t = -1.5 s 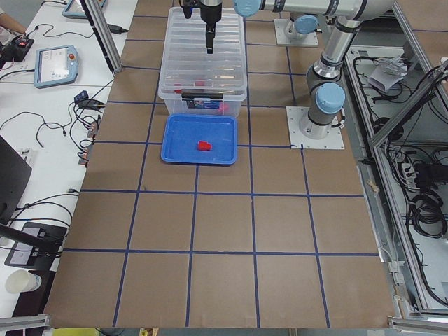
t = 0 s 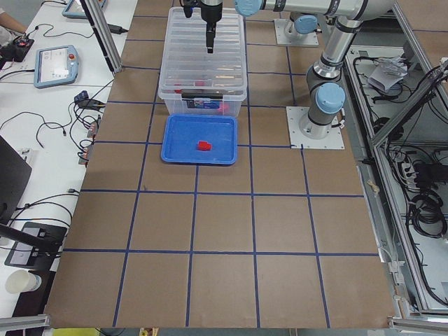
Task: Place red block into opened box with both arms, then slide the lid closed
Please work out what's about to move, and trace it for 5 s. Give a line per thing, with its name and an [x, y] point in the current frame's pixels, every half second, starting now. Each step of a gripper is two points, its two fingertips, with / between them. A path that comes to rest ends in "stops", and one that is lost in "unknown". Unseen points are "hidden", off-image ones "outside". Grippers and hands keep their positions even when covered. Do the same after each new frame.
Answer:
clear ribbed plastic lid: [204, 51] [204, 51] [204, 51] [204, 51] [204, 48] [204, 41] [205, 34] [205, 29] [205, 25] stops
robot's left gripper: [210, 54]/[212, 40] [211, 53]/[212, 39] [211, 53]/[212, 39] [211, 53]/[213, 39] [211, 53]/[213, 39] [210, 54]/[212, 40] [210, 53]/[212, 39] [210, 53]/[212, 39] [211, 53]/[212, 39] [209, 55]/[210, 41] [205, 85]/[204, 69]
robot's right gripper: [215, 2]/outside [208, 10]/[212, 1] [205, 11]/[209, 3] [205, 13]/[209, 4] [204, 12]/[208, 3] [205, 9]/outside [205, 2]/outside outside outside stops

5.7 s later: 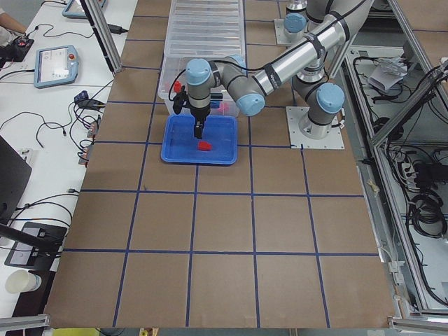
red block: [204, 146] [204, 146] [204, 144] [203, 141] [201, 137] [200, 112] [200, 82] [201, 81] [202, 85] [204, 89] [203, 92]
robot's left gripper: [200, 139]/[204, 122] [204, 148]/[208, 132] [204, 154]/[207, 138] [203, 152]/[204, 144] [200, 144]/[201, 138] [193, 111]/[194, 105] [197, 84]/[197, 78] [201, 82]/[201, 76] [201, 89]/[201, 84] [204, 93]/[204, 88] [204, 97]/[203, 92]

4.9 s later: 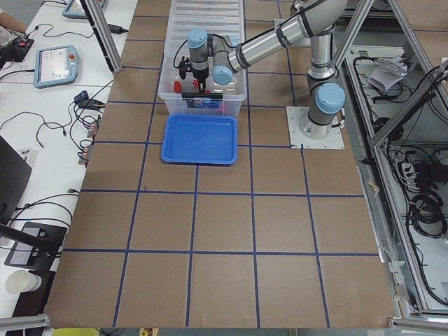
robot's left gripper: [204, 96]/[203, 91] [205, 98]/[205, 92] [197, 93]/[197, 80] [193, 71]/[193, 57] [203, 53]/[203, 39] [207, 59]/[210, 45] stops

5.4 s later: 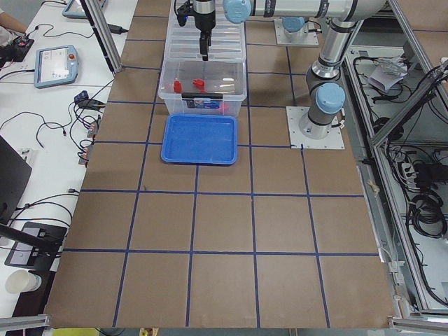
clear ribbed plastic lid: [206, 24] [205, 29] [205, 33] [204, 42] [204, 46] [204, 49] stops
robot's right gripper: outside outside outside [205, 6]/outside [205, 11]/[209, 1] [203, 6]/outside outside outside outside stops

